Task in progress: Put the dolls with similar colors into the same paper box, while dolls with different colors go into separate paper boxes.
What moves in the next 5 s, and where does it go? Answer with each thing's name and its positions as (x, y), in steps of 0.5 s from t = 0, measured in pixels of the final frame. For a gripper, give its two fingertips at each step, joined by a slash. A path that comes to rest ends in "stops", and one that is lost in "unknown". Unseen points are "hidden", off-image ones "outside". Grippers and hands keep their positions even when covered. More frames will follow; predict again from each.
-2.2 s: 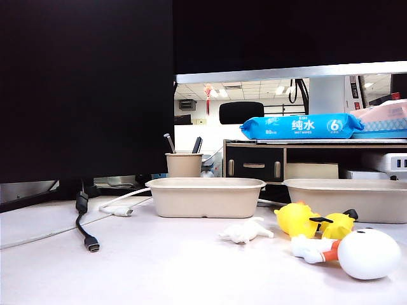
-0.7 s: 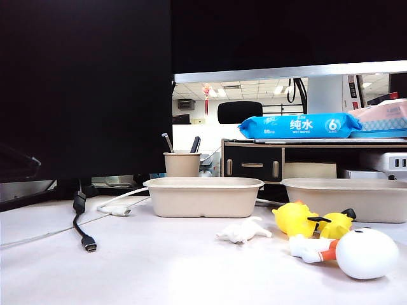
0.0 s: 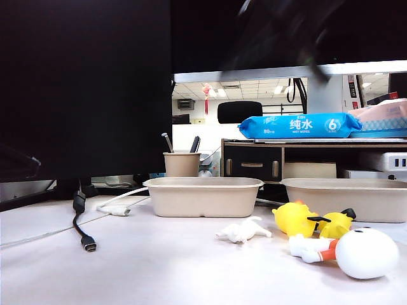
small white cat figurine: (244, 231) (244, 231) (244, 231) (244, 231) (249, 230) (252, 230) (252, 230) (252, 230) (251, 230) (250, 219) (248, 175)
yellow duck toy: (296, 220) (296, 220) (296, 220) (296, 220) (305, 220) (310, 220) stops
yellow Pichu doll with black ears: (335, 226) (335, 226) (335, 226) (335, 226) (343, 226) stops
robot's right gripper: (221, 88)/(224, 90) (225, 195)/(229, 195) (189, 201)/(261, 212) (196, 216)/(256, 214) (223, 235)/(274, 221) (223, 244)/(273, 230) (222, 244)/(273, 230) (228, 247)/(275, 233) (237, 245)/(269, 235) (233, 237)/(265, 229) (229, 186)/(260, 181)

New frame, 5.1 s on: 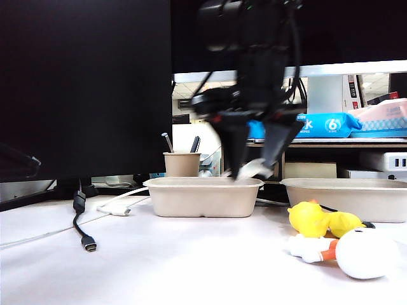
small white cat figurine: (248, 170) (293, 161) (308, 157) hidden hidden hidden hidden hidden hidden hidden hidden
round-headed white doll with orange scarf: (350, 252) (350, 252) (350, 252) (350, 252) (350, 252) (350, 252) (350, 252) (342, 254) (334, 256) stops
robot's left gripper: (48, 171)/(48, 171) (48, 171)/(48, 171) (44, 115)/(44, 115) (44, 115)/(44, 115) (48, 142)/(48, 142) (48, 180)/(48, 180) stops
robot's right gripper: (236, 181)/(266, 175) (294, 169)/(324, 161) (296, 166)/(326, 158) (297, 166)/(334, 154) (306, 168)/(350, 156) (277, 155)/(322, 141) (356, 210)/(395, 181) (311, 264)/(359, 236) (286, 277)/(337, 251) (297, 273)/(324, 258) (303, 269)/(326, 257)

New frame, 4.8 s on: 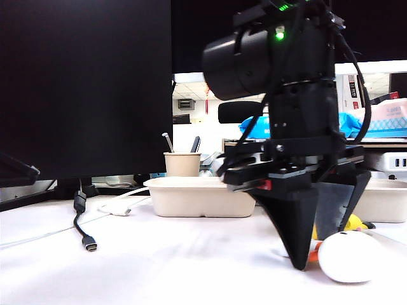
round-headed white doll with orange scarf: (336, 255) (332, 243) (309, 169) (347, 157) hidden hidden hidden hidden hidden hidden hidden
robot's left gripper: (48, 180)/(48, 180) (48, 170)/(48, 170) (46, 134)/(46, 134) (43, 111)/(43, 111) (43, 111)/(43, 111) (39, 120)/(39, 120) (42, 167)/(42, 167) stops
robot's right gripper: (299, 271)/(327, 257) (303, 267)/(327, 254) (283, 174)/(305, 168) (326, 158)/(347, 153) (324, 158)/(362, 149) (288, 174)/(331, 171) (285, 194)/(327, 189) (287, 222)/(329, 215) (287, 231)/(324, 224) (291, 232)/(318, 227) (291, 232)/(318, 227)

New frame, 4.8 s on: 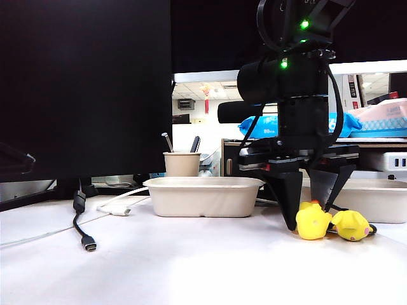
yellow duck toy: (313, 220) (313, 220) (303, 196) (266, 179) (216, 156) (199, 162) (202, 193) (192, 197) stops
yellow Pichu doll with black ears: (351, 226) (350, 227) (348, 227) (347, 227) (347, 227) (347, 227) (346, 227) (345, 227) (345, 227) (347, 227) (343, 227)
robot's left gripper: (42, 168)/(42, 168) (42, 168)/(42, 168) (42, 164)/(42, 164) (22, 134)/(22, 134) (14, 116)/(14, 116) (14, 116)/(14, 116) (25, 135)/(25, 135) (42, 210)/(42, 210) stops
robot's right gripper: (291, 232)/(318, 227) (292, 232)/(317, 227) (286, 212)/(311, 208) (249, 186)/(274, 189) (196, 141)/(216, 148) (159, 148)/(183, 157) (165, 127)/(191, 137) (278, 161)/(310, 154) (313, 201)/(373, 181) (306, 235)/(373, 218) (303, 242)/(359, 230)

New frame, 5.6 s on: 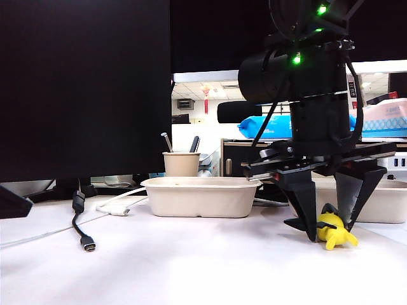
yellow Pichu doll with black ears: (330, 229) (330, 228) (311, 208) (257, 173) (204, 139) (212, 182) (211, 189) stops
robot's left gripper: (42, 212)/(42, 212) (42, 212)/(42, 212) (44, 188)/(44, 188) (21, 141)/(21, 141) (8, 130)/(8, 130) outside outside outside stops
robot's right gripper: (313, 244)/(346, 237) (314, 244)/(342, 238) (308, 237)/(335, 232) (246, 180)/(270, 180) (194, 138)/(214, 143) (195, 150)/(226, 156) (211, 134)/(214, 134) (237, 24)/(240, 25) (261, 34)/(264, 34) (260, 31)/(263, 31) (263, 33)/(266, 33)

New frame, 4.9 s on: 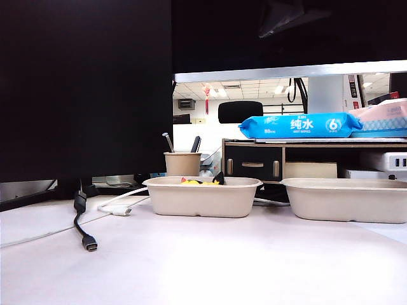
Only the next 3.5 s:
robot's right gripper: (262, 32)/(265, 32) (321, 27)/(324, 27) outside outside outside outside stops

